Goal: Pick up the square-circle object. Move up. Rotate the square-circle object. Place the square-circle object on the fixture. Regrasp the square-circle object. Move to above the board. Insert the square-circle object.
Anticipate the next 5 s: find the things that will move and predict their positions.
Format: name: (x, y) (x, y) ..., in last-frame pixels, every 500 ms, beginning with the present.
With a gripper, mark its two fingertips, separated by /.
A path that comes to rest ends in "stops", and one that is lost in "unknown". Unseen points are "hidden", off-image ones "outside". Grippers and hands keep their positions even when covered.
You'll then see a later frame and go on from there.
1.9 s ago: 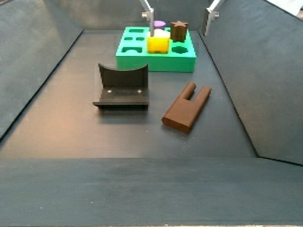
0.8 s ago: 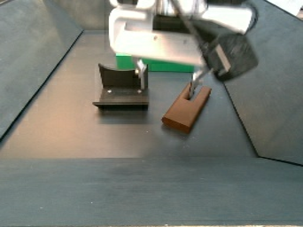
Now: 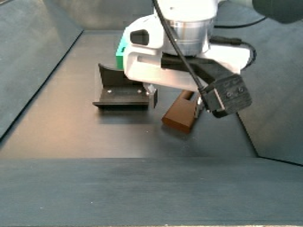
brown two-pronged square-circle object: (187, 108) (186, 108) (186, 107) (187, 106) (187, 107) (189, 100) (193, 86) (199, 68) (203, 63) (208, 67) (212, 71)
gripper: (156, 107)/(193, 115) (162, 113)/(197, 124) (165, 114)/(199, 126) (175, 116)/(190, 121) (175, 116)/(190, 121) (175, 112)/(191, 117) (177, 99)/(193, 104) (182, 78)/(199, 84) (185, 72)/(201, 79) (187, 72)/(199, 81) (189, 71)/(197, 82)

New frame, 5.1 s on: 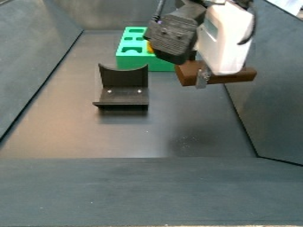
brown two-pronged square-circle object: (213, 71) (217, 76) (216, 82) (213, 85) (210, 87) (202, 87) (200, 95) (198, 104) (195, 113) (194, 119) (192, 120)
gripper: (190, 71)/(196, 82) (193, 71)/(193, 82) (196, 72)/(190, 81) (198, 73)/(187, 80) (200, 75)/(185, 78) (201, 76)/(184, 76) (201, 84)/(184, 84) (198, 96)/(182, 96) (196, 103)/(181, 103) (195, 107)/(180, 108) (204, 103)/(170, 103)

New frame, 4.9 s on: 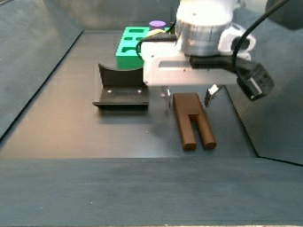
gripper: (204, 105)/(170, 106) (207, 90)/(171, 91) (211, 74)/(173, 76) (207, 75)/(176, 84) (202, 72)/(181, 88) (196, 70)/(188, 91) (190, 69)/(195, 92) (184, 70)/(202, 91) (179, 71)/(207, 89) (175, 74)/(211, 86) (173, 77)/(212, 83)

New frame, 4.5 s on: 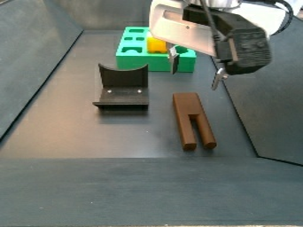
brown two-pronged square-circle object: (192, 120) (192, 120) (192, 120) (192, 120) (193, 117) (193, 115) (194, 110) (197, 96) (200, 79) (205, 59) (197, 37)
gripper: (175, 74)/(211, 86) (173, 77)/(212, 83) (174, 81)/(212, 82) (173, 94)/(209, 95) (172, 103)/(206, 104) (177, 108)/(198, 109) (181, 98)/(197, 99) (182, 84)/(199, 85) (184, 67)/(202, 68) (188, 49)/(207, 50) (182, 31)/(201, 32)

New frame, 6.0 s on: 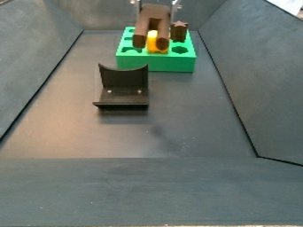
brown two-pronged square-circle object: (153, 26) (139, 26) (129, 27) (125, 31) (126, 41) (127, 50) (126, 65) (126, 72) stops
gripper: (145, 20)/(162, 22) (131, 18)/(148, 20) (119, 16)/(136, 18) (115, 14)/(132, 15) (116, 12)/(133, 12) (118, 26)/(134, 26) (119, 51)/(134, 51) (108, 47)/(141, 48) (103, 20)/(140, 21) (116, 13)/(153, 13) (139, 13)/(177, 13)

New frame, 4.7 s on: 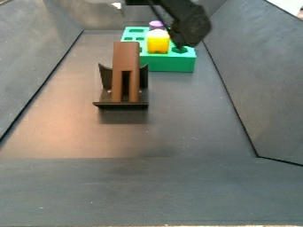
gripper: (126, 13)/(163, 13) (148, 14)/(185, 15) (156, 39)/(187, 44) (158, 44)/(184, 52) (161, 46)/(180, 54) (164, 48)/(174, 53) (166, 50)/(170, 51) (155, 50)/(155, 51) (145, 50)/(143, 51) (136, 50)/(133, 51) (129, 51)/(125, 51)

